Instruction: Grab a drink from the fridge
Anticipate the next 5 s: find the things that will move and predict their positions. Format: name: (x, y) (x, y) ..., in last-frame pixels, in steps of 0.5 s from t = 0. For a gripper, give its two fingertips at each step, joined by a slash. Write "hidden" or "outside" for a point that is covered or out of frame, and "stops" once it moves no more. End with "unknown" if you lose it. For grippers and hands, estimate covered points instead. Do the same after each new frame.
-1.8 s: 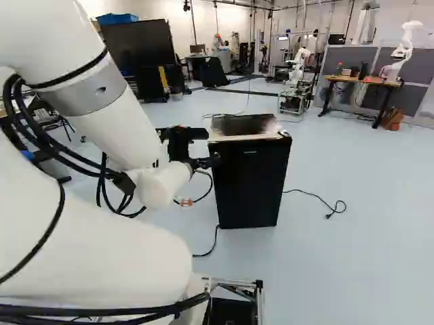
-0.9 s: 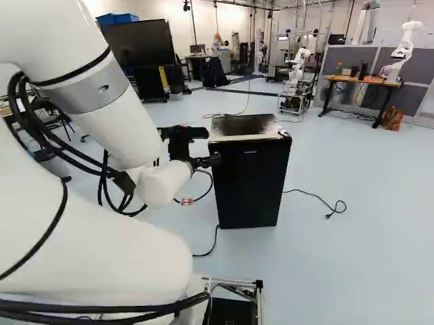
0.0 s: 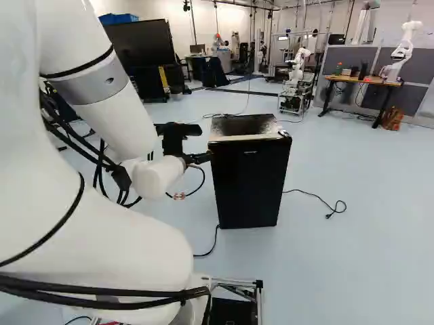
black gripper with orange fingertips: (212, 153)/(182, 143) (210, 154)/(180, 144) (207, 160)/(178, 149) (206, 162)/(179, 151) (204, 164)/(180, 153) (203, 165)/(182, 155) (204, 165)/(186, 154) (204, 162)/(188, 150) (206, 161)/(192, 148) (210, 160)/(196, 147) (215, 159)/(201, 146)

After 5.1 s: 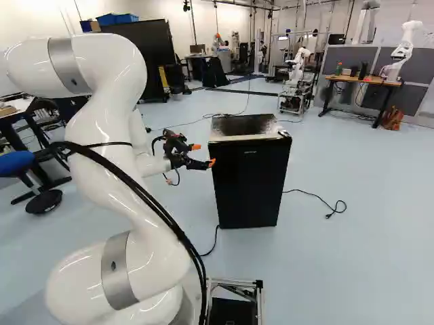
black mini fridge door: (249, 182) (249, 182) (249, 185) (250, 187) (253, 191) (256, 195) (260, 199) (264, 202) (269, 204) (274, 207) (283, 209)
black gripper with orange fingertips: (216, 159)/(201, 146) (220, 159)/(205, 146) (224, 162)/(211, 147) (228, 165)/(216, 149) (234, 174)/(222, 157) (240, 185)/(228, 166) (247, 195)/(236, 174) (257, 207)/(247, 182) (267, 218)/(259, 189) (278, 229)/(272, 196) (293, 237)/(290, 200)

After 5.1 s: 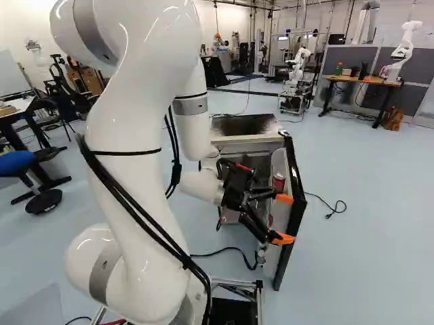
black mini fridge door: (285, 210) (294, 211) (303, 212) (309, 211) (314, 210) (318, 209) stops
black gripper with orange fingertips: (296, 239)/(294, 201) (310, 236)/(312, 199) (324, 233)/(330, 197) (334, 230)/(342, 194) (340, 225)/(349, 191) (347, 221)/(356, 187) (348, 217)/(350, 182) (342, 207)/(332, 175) (328, 194)/(309, 167) (308, 183)/(282, 161) (285, 174)/(256, 157)

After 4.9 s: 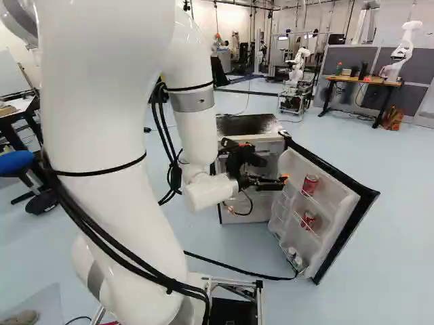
black gripper with orange fingertips: (288, 176)/(260, 158) (273, 164)/(242, 152) (264, 156)/(233, 148) (260, 157)/(229, 151) (254, 159)/(224, 155) (248, 163)/(220, 162) (246, 167)/(220, 168) (246, 172)/(220, 173) (245, 175)/(221, 177) stops

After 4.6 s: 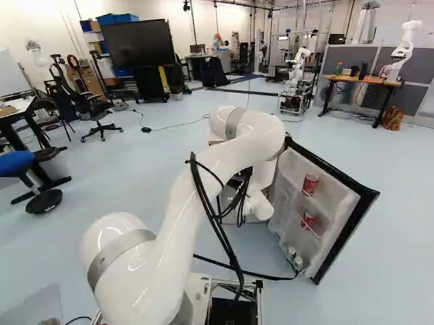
black gripper with orange fingertips: (245, 177)/(222, 179) (245, 176)/(222, 177) (245, 174)/(223, 175) (245, 173)/(224, 173) (243, 171)/(222, 171) (241, 170)/(221, 171) (241, 173)/(222, 174) (240, 174)/(224, 175) (238, 174)/(226, 174) (237, 172)/(226, 172) (237, 169)/(225, 170)

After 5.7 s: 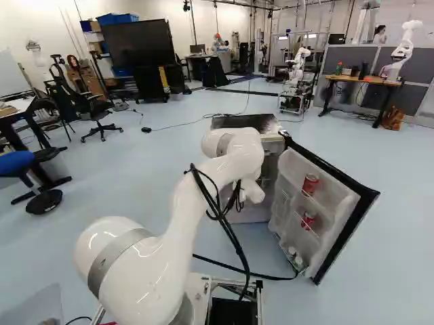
black gripper with orange fingertips: (235, 170)/(223, 171) (233, 171)/(221, 171) (233, 171)/(221, 171) (234, 170)/(220, 170) (234, 172)/(220, 172) (233, 175)/(218, 174) (231, 174)/(216, 173) (231, 169)/(216, 168) (231, 164)/(216, 162) (231, 158)/(216, 157) (230, 153)/(214, 152)

